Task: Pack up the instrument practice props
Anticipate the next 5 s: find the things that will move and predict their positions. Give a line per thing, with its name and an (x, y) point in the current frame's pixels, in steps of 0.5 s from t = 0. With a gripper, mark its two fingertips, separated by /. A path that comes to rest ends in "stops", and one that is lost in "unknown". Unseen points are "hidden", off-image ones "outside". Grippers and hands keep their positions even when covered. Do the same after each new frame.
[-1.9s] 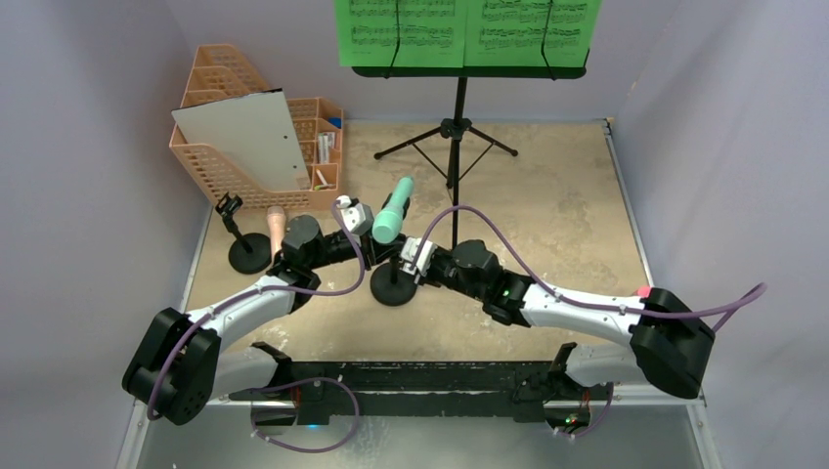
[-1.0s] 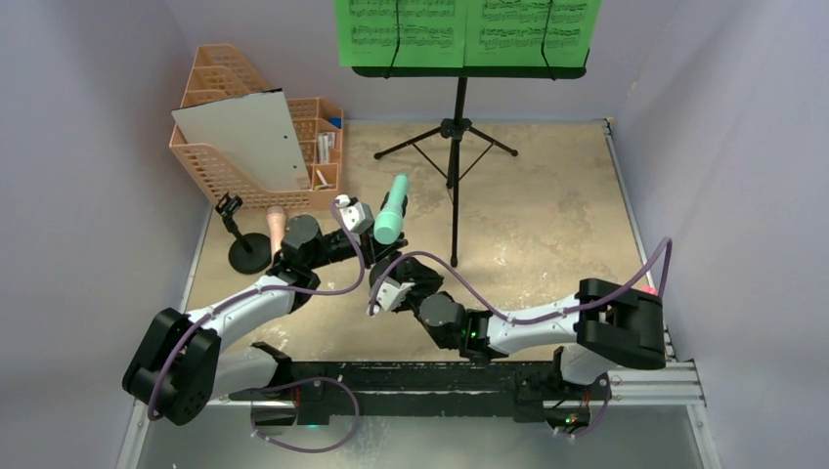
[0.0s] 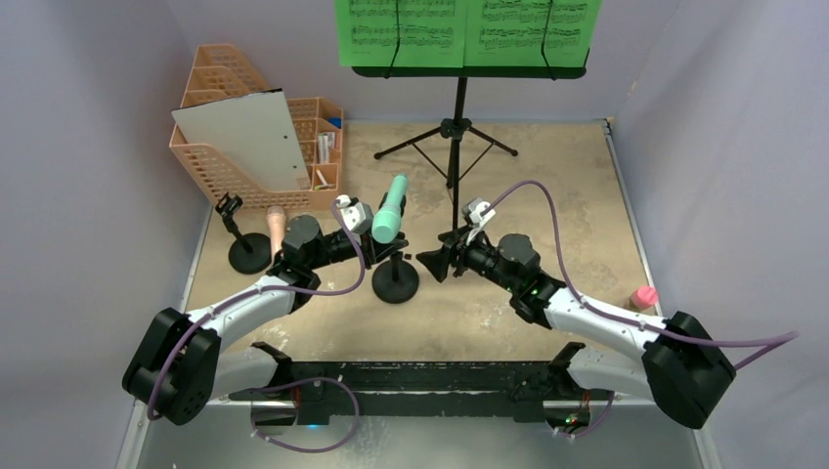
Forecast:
robot's right gripper: (416, 255)/(436, 237) (407, 258)/(419, 253) (405, 256)/(411, 255) (405, 256)/(408, 256) (405, 256)/(408, 253) (400, 258)/(406, 250) (405, 267)/(419, 248) (407, 264)/(418, 240) (404, 261)/(408, 249) (406, 254)/(406, 254) (400, 252)/(401, 251)

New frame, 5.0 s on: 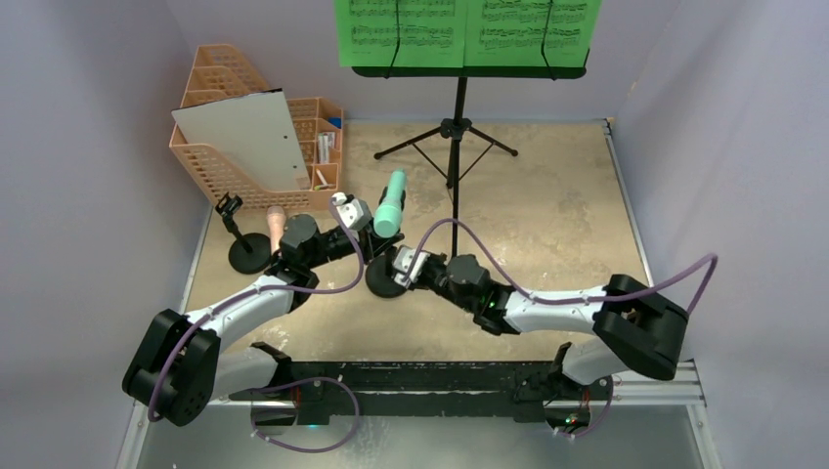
robot's right gripper: (400, 252)/(400, 251) (402, 254)/(402, 253) (414, 253)/(425, 240) (412, 249)/(432, 231) (410, 252)/(419, 246) (409, 253)/(412, 250) (418, 244)/(424, 238) (416, 250)/(424, 238) (405, 246)/(411, 226) (404, 256)/(407, 240) (403, 252)/(406, 237)

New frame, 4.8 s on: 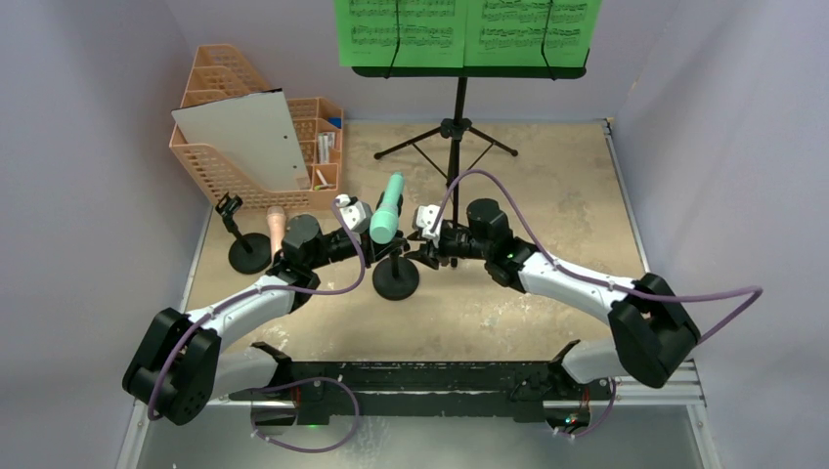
robot's right gripper: (403, 255)/(406, 240) (403, 257)/(406, 240) (401, 261)/(404, 243) (400, 259)/(403, 242) (401, 260)/(403, 244) (401, 260)/(403, 248) (408, 289)/(410, 279) (408, 270)/(414, 251) (409, 247)/(424, 227) (408, 255)/(421, 240) (407, 253)/(419, 240)

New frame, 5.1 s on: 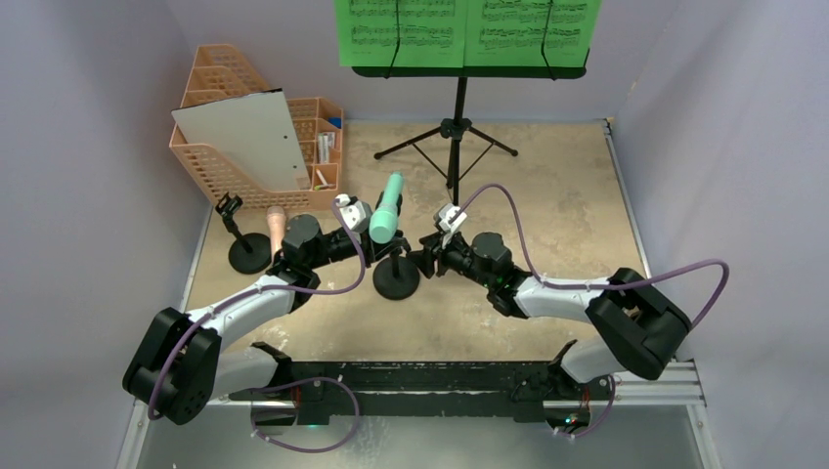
mint green toy microphone: (387, 210) (387, 210) (387, 210) (388, 210) (389, 211) (389, 211) (389, 211) (389, 211) (390, 212) (393, 214) (400, 228)
robot's left gripper: (404, 235)/(407, 240) (404, 234)/(406, 239) (404, 235)/(406, 240) (404, 235)/(406, 240) (405, 236)/(407, 241) (405, 236)/(407, 242) (405, 237)/(407, 242) (405, 237)/(407, 242) (404, 236)/(406, 241) (395, 232)/(403, 245) (383, 230)/(393, 242)
robot's right gripper: (407, 252)/(418, 240) (406, 255)/(416, 240) (399, 258)/(404, 238) (401, 255)/(402, 244) (406, 247)/(406, 247) (414, 245)/(420, 227) (402, 240)/(417, 215) (382, 227)/(398, 205) (381, 216)/(383, 213) (387, 219)/(391, 212) (394, 234)/(398, 227)

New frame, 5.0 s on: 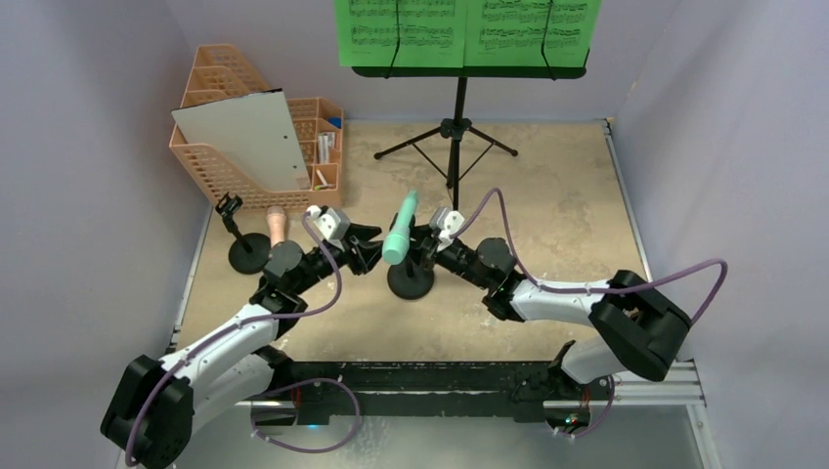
mint green toy microphone: (400, 229) (404, 236) (406, 238) (405, 234) (403, 229) (402, 228) (401, 227) (396, 225) (389, 227) (382, 228) (373, 230)
black round-base microphone stand: (409, 263) (410, 266) (410, 265) (409, 262) (408, 259) (408, 258) (408, 258) (405, 255) (400, 256) (395, 256) (393, 256)
robot's left gripper: (382, 229)/(392, 241) (365, 219)/(378, 226) (366, 204)/(382, 211) (377, 195)/(401, 207) (398, 222)/(421, 242) (387, 225)/(408, 246) (387, 226)/(406, 245) (386, 229)/(401, 244) (379, 230)/(393, 246) (374, 230)/(389, 245) (363, 233)/(379, 248)

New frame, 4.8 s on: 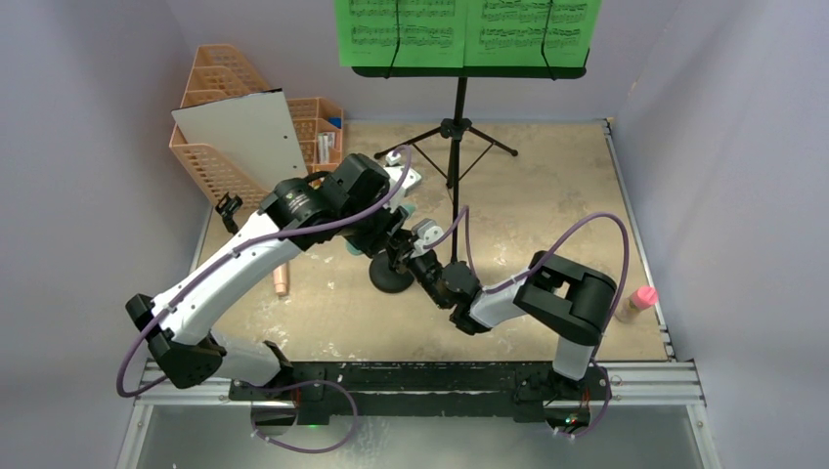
mint green toy microphone: (377, 229) (366, 233) (347, 235) (336, 235) (339, 230) (344, 221) (366, 224) (378, 237) (386, 252) (376, 267) (374, 267)
black round-base microphone stand: (392, 257) (394, 254) (403, 246) stops
robot's left gripper: (368, 231)/(384, 246) (351, 238)/(367, 253) (328, 243)/(346, 259) (323, 237)/(342, 252) (324, 235)/(343, 250) (327, 229)/(345, 244) (344, 228)/(360, 246) (365, 236)/(377, 256) (372, 249)/(381, 269) (367, 259)/(375, 280) (366, 259)/(374, 280)
robot's right gripper: (383, 230)/(390, 226) (389, 226)/(396, 222) (410, 212)/(417, 210) (407, 219)/(415, 215) (413, 247)/(435, 233) (409, 250)/(436, 230) (401, 260)/(431, 224) (398, 267)/(421, 223) (394, 278)/(409, 234) (389, 282)/(393, 258) (385, 279)/(388, 264)

